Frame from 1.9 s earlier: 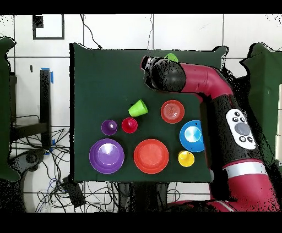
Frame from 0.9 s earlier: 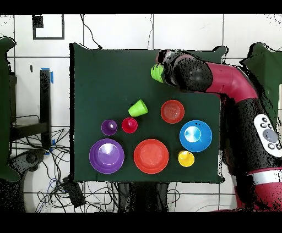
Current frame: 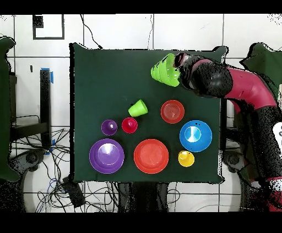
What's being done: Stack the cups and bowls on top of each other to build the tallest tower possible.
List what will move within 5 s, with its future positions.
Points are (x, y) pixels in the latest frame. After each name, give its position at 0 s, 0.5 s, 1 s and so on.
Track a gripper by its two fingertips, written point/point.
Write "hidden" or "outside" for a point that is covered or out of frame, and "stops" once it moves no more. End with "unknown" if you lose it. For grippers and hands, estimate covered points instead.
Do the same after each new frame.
large green bowl: (169, 70) (169, 70) (169, 70) (169, 70) (169, 70) (169, 70) (169, 70) (170, 73) (171, 83) (171, 87) (171, 87)
gripper: (180, 55)/(189, 59) (180, 54)/(189, 58) (176, 55)/(184, 58) (166, 56)/(175, 59) (156, 58)/(164, 61) (152, 64)/(160, 67) (155, 67)/(163, 69) (164, 67)/(172, 70) (167, 68)/(174, 71) stops

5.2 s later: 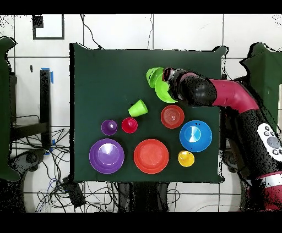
gripper: (167, 69)/(176, 72) (162, 69)/(171, 70) (144, 66)/(154, 67) (129, 68)/(138, 68) (139, 67)/(148, 67) (169, 69)/(178, 71) (184, 72)/(192, 74) (182, 71)/(191, 73) (180, 68)/(189, 70) (180, 68)/(188, 70) (176, 67)/(185, 69)

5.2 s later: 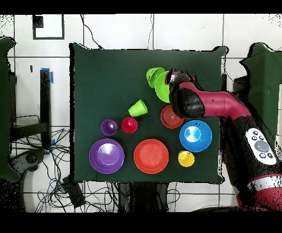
large green bowl: (171, 87) (171, 87) (171, 87) (172, 87) (177, 88) (178, 88) (178, 87) (176, 87) stops
gripper: (173, 68)/(182, 70) (161, 72)/(170, 73) (158, 79)/(166, 79) (166, 85)/(174, 86) (175, 88)/(183, 90) (174, 87)/(182, 88) (171, 86)/(179, 88) (164, 89)/(172, 90) (160, 97)/(169, 98) (146, 101)/(155, 101) (127, 103)/(136, 102)

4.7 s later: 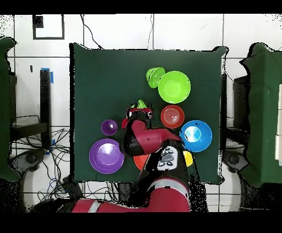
green cup: (138, 109) (138, 109) (138, 109) (138, 109) (138, 109) (136, 110) (131, 114) (126, 117) (125, 121) stops
red cup: (130, 125) hidden hidden (130, 125) (130, 125) (130, 126) (128, 127) (127, 131) (128, 135) stops
gripper: (139, 102)/(148, 102) (126, 102)/(134, 101) (142, 95)/(151, 95) (147, 91)/(155, 92) (145, 96)/(153, 97) (141, 98)/(149, 99) (139, 104)/(147, 106) (131, 105)/(138, 107) (125, 110)/(133, 112) (123, 113)/(130, 115) (124, 116)/(130, 118)

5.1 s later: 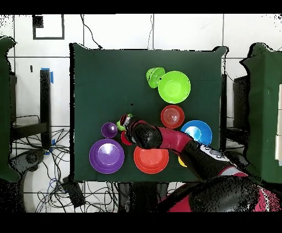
green cup: (126, 123) (125, 124) (125, 125) (133, 126) (145, 125) (151, 119) (150, 114) (147, 112) (147, 109) (146, 101) (145, 96)
gripper: (124, 116)/(129, 119) (124, 118)/(124, 118) (123, 119)/(124, 119) (127, 123)/(127, 123) (138, 123)/(138, 123) (145, 117)/(145, 117) (144, 109)/(144, 109) (142, 107)/(142, 107) (142, 105)/(142, 105) (141, 96)/(141, 96) (139, 88)/(139, 88)

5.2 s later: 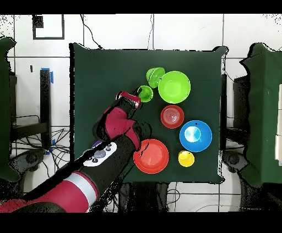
green cup: (145, 94) (144, 93) (137, 94) (135, 96) (136, 97) (137, 97) (135, 95) stops
gripper: (139, 88)/(139, 88) (139, 86)/(139, 86) (131, 87)/(131, 87) (129, 89)/(129, 89) (130, 91)/(130, 91) (131, 91)/(131, 91) (128, 89)/(135, 93) (128, 89)/(135, 93) (126, 87)/(134, 91) (121, 84)/(129, 88) (111, 87)/(119, 91)

